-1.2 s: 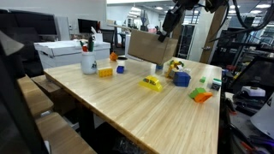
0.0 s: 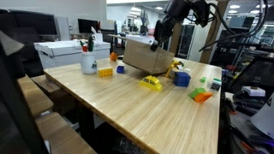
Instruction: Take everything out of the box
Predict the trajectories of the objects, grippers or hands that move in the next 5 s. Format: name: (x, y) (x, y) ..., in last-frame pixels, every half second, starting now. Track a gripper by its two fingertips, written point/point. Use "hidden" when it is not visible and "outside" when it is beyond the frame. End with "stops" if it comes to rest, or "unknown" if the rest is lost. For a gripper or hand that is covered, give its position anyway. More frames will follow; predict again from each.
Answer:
brown cardboard box: (148, 56) (152, 59) (157, 62) (159, 63) stops
yellow plush toy: (175, 69) (175, 70) (177, 71) (179, 72) stops
gripper: (153, 51)/(152, 50) (156, 55)/(155, 55) (160, 58)/(160, 58) (165, 60)/(164, 60) (165, 58)/(164, 59) (165, 53)/(159, 55) (165, 45)/(159, 47) (173, 31)/(172, 32) (180, 20)/(182, 19) (189, 11)/(186, 9) (204, 10)/(197, 11)

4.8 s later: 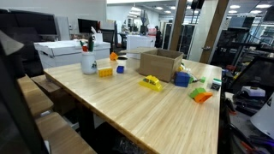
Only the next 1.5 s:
gripper: (199, 9)/(193, 9) (207, 11)/(200, 13) (207, 11)/(200, 13) unknown

